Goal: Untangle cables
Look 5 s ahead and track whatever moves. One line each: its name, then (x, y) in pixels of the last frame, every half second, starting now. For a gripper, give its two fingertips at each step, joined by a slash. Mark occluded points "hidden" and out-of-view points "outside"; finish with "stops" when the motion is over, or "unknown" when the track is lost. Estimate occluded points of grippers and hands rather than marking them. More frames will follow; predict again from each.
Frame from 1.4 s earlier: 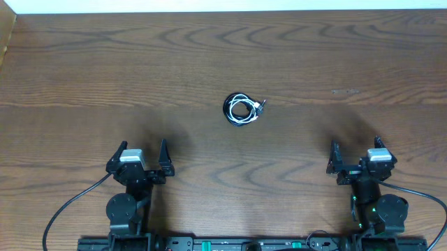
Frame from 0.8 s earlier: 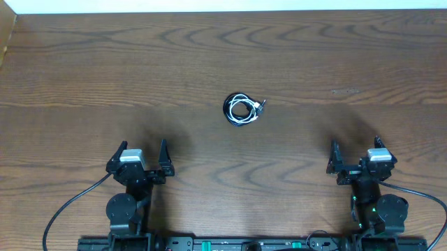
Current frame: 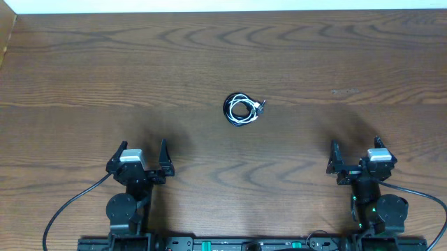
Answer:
robot's left gripper: (127, 142)/(164, 141) (127, 142)/(164, 141) (127, 142)/(164, 141) (127, 142)/(164, 141) (127, 142)/(164, 141) (133, 141)/(169, 142) (137, 130)/(178, 146) (144, 122)/(181, 125) (169, 125)/(197, 111) (173, 134)/(199, 117) (172, 134)/(199, 120)
robot's right gripper: (333, 141)/(373, 138) (333, 141)/(373, 138) (333, 141)/(373, 138) (333, 141)/(373, 138) (334, 141)/(373, 138) (327, 140)/(362, 130) (335, 153)/(366, 131) (323, 122)/(357, 110) (279, 113)/(299, 114) (251, 110)/(276, 117) (243, 116)/(257, 123)

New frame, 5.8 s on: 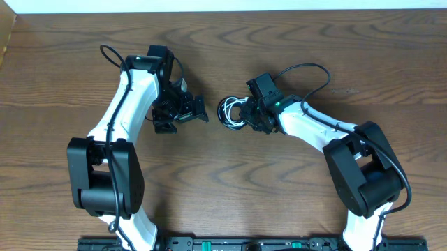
white cable: (237, 112) (240, 104) (244, 106) (248, 116) (249, 117) (249, 117) (256, 118) (262, 120) stops
black cable: (235, 113) (238, 106) (244, 109) (250, 121) (251, 121) (253, 121) (265, 120) (279, 121) (283, 124) stops
robot's left gripper: (177, 130)/(207, 120) (178, 132)/(207, 120) (191, 130)/(218, 115) (189, 129)/(216, 115) stops
robot's right gripper: (243, 116)/(248, 119) (248, 113)/(248, 113) (247, 96)/(248, 97) (266, 113)/(275, 117) (266, 120)/(280, 123) (264, 125)/(266, 125) (263, 102)/(263, 102) (265, 79)/(265, 79) (263, 110)/(275, 111) (232, 139)/(246, 137) (239, 141)/(242, 140)

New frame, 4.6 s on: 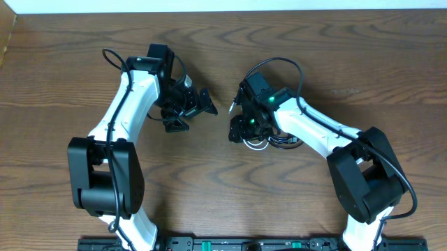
white cable: (261, 121) (260, 122) (245, 119) (249, 158) (246, 172) stops
black cable: (283, 124) (281, 124) (267, 128) (246, 128) (242, 128) stops
robot's left gripper: (189, 127)/(216, 113) (189, 127)/(216, 113) (189, 126)/(216, 112) (189, 126)/(216, 112) (189, 127)/(216, 112) (189, 123)/(216, 109) (168, 129)/(195, 111) stops
robot's right gripper: (230, 138)/(244, 136) (237, 141)/(237, 141) (219, 101)/(219, 101) (285, 40)/(285, 40) (293, 62)/(295, 64) (254, 117)/(268, 115) (228, 140)/(241, 139) (233, 142)/(233, 142) (236, 100)/(253, 98) (227, 140)/(241, 141) (233, 142)/(233, 142)

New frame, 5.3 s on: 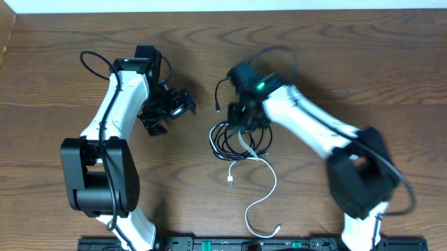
white cable: (247, 172) (245, 173) (245, 173) (247, 173) (247, 168) (248, 142) (252, 97) (330, 84) (324, 113) (282, 108) (260, 109)
black cable: (242, 130) (242, 129) (242, 129) (242, 129) (242, 126) (239, 121) (233, 119) (238, 125) stops
robot's left gripper: (167, 131)/(194, 113) (167, 131)/(194, 113) (167, 131)/(194, 113) (167, 131)/(194, 113) (167, 131)/(194, 113) (167, 131)/(194, 113) (167, 132)/(194, 114) (167, 134)/(194, 116) (207, 124)/(227, 115) (207, 91)/(227, 101) (209, 88)/(222, 95)
robot's right gripper: (236, 126)/(236, 126) (260, 72)/(264, 71) (236, 120)/(248, 118) (230, 149)/(242, 147) (237, 146)/(237, 146) (241, 91)/(241, 91) (244, 55)/(244, 55) (393, 40)/(393, 40) (342, 75)/(342, 75) (265, 73)/(265, 73) (228, 74)/(228, 74)

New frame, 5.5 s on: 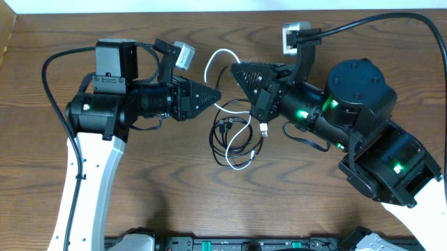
white cable: (236, 112) (239, 114) (242, 117) (217, 71) (216, 57) (217, 54) (195, 55) (146, 50) (150, 71) (147, 73) (147, 60)
black cable: (238, 125) (238, 125) (238, 125) (236, 124) (234, 123) (232, 123) (231, 125) (228, 127) stops
robot's left gripper: (212, 91)/(219, 95) (214, 93)/(217, 95) (215, 93)/(216, 94) (202, 19)/(202, 19) outside outside outside outside outside outside outside
robot's right gripper: (233, 68)/(233, 68) (234, 69)/(234, 69) (236, 69)/(245, 68) (261, 76)/(299, 82) (268, 82)/(308, 88) (249, 90)/(286, 96) (238, 117)/(258, 119) (259, 114)/(259, 114) (240, 113)/(240, 113) (231, 111)/(231, 111) (232, 115)/(261, 114)

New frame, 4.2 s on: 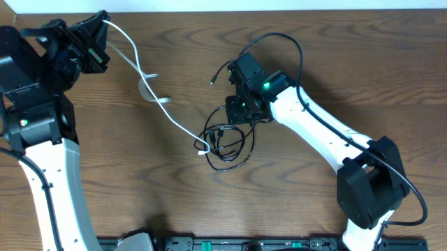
white cable: (147, 80) (147, 68) (123, 53) (104, 36) (116, 31) (89, 43) (83, 40) stops
robot's left gripper: (107, 15)/(106, 13) outside outside outside outside (25, 68)/(46, 46) (39, 38)/(65, 19) (69, 62)/(86, 52) (84, 67)/(86, 66) (80, 60)/(82, 59) (57, 68)/(79, 52)
robot's right gripper: (233, 116)/(233, 116) (234, 117)/(235, 117) (253, 94)/(288, 96) (275, 88)/(314, 90) (272, 94)/(310, 96) (266, 100)/(303, 103) (262, 103)/(298, 105) (253, 114)/(290, 113) (251, 107)/(287, 106) stops

